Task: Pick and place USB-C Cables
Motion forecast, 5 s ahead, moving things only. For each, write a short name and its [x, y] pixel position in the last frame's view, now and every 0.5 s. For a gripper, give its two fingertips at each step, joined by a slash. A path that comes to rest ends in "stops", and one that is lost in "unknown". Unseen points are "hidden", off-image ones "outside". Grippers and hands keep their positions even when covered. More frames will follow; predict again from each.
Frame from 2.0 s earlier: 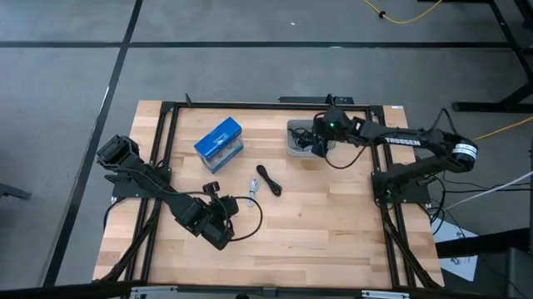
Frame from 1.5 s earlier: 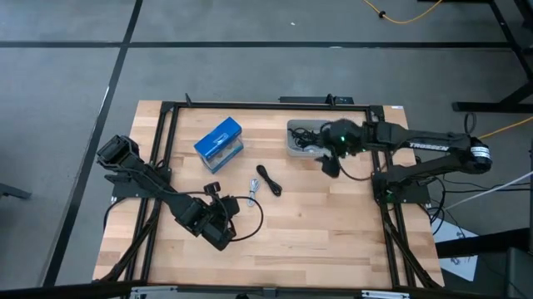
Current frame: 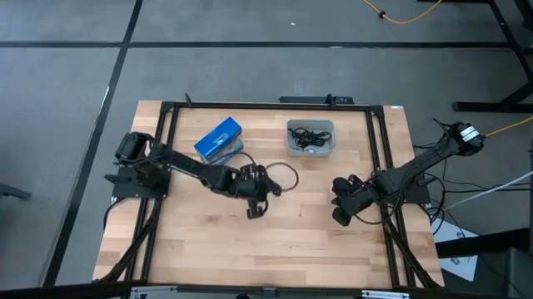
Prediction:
robot's left gripper: [265, 194]/[265, 194] [257, 189]/[259, 193] [252, 194]/[257, 197] [255, 200]/[256, 201] [278, 198]/[278, 199] [292, 193]/[293, 194] [292, 199]/[292, 200] [291, 201]/[292, 202] [293, 201]/[293, 202] stops
robot's right gripper: [332, 202]/[333, 202] [332, 203]/[332, 202] [331, 203]/[332, 202] [331, 204]/[331, 203] [334, 220]/[334, 219] [323, 213]/[323, 213] [315, 205]/[315, 201] [310, 202]/[310, 191] [304, 206]/[303, 194] [303, 205]/[302, 194] [302, 196]/[302, 195]

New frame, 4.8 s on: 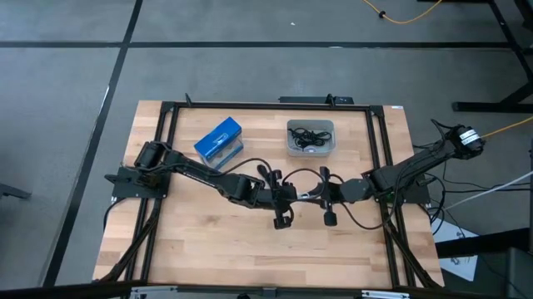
white coiled USB-C cable: [301, 197] [304, 194] [306, 164] [308, 140] [309, 144] stops
black coiled USB-C cable: [269, 180] [269, 180] [269, 180] [269, 180] [269, 180] [269, 180] [268, 180] [266, 180] [266, 180] [306, 160] [310, 131]
robot's left gripper: [295, 199]/[295, 200] [292, 196]/[293, 200] [267, 190]/[268, 194] [244, 187]/[245, 191] [238, 185]/[239, 189] [228, 181]/[230, 185] stops
robot's right gripper: [302, 200]/[302, 197] [302, 195]/[302, 193] [310, 169]/[310, 167] [312, 138]/[313, 137] [314, 139]/[319, 131] [298, 161]/[300, 152] [282, 177]/[286, 168] [267, 187]/[271, 178] [271, 188]/[274, 182] [308, 164]/[309, 160] [319, 136]/[320, 133]

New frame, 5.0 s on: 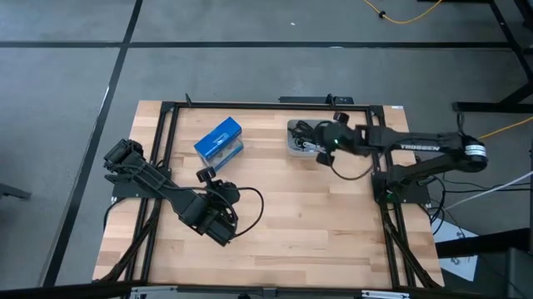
robot's left gripper: [229, 183]/[231, 186] [229, 183]/[231, 187] [227, 188]/[228, 192] [230, 192]/[231, 196] [238, 186]/[239, 190] [257, 194]/[257, 199] [251, 188]/[250, 192] [243, 180]/[242, 183] [234, 177]/[233, 180] stops
robot's right gripper: [319, 136]/[320, 133] [318, 138]/[321, 131] [329, 148]/[334, 136] [333, 170]/[337, 159] [351, 179]/[352, 166] [347, 203]/[341, 190] [341, 210]/[335, 197] [341, 216]/[334, 202] stops

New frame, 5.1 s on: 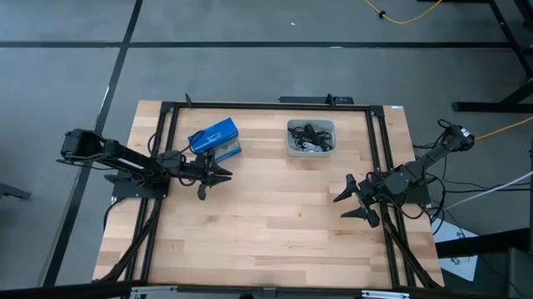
robot's left gripper: [232, 175]/[232, 178] [232, 175]/[232, 178] [232, 175]/[232, 178] [232, 175]/[232, 178] [232, 175]/[232, 178] [232, 175]/[231, 178] [217, 164]/[216, 168] [213, 168]/[212, 172] stops
robot's right gripper: [341, 216]/[334, 202] [340, 212]/[334, 198] [341, 202]/[336, 186] [340, 197]/[335, 181] stops

